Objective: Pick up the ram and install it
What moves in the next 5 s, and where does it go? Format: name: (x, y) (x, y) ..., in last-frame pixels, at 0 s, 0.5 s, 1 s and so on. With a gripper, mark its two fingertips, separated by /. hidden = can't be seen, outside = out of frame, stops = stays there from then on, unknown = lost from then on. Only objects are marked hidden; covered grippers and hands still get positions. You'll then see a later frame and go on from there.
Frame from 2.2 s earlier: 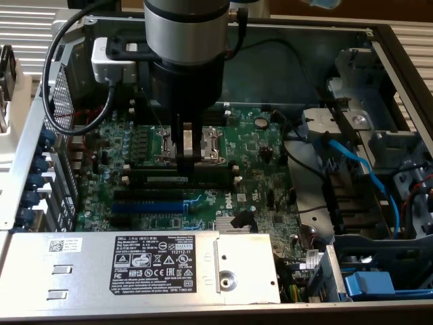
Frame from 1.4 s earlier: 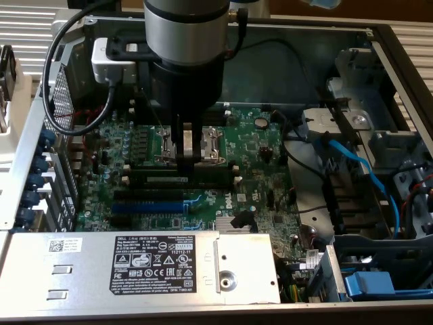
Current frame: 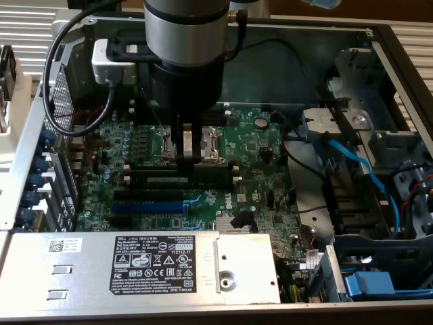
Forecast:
gripper: (186, 170)/(186, 170) (186, 170)/(186, 170) (186, 170)/(186, 170) (186, 170)/(186, 170) (186, 170)/(186, 170) (186, 170)/(186, 170) (186, 168)/(186, 168) (186, 165)/(186, 165) (186, 162)/(186, 162) stops

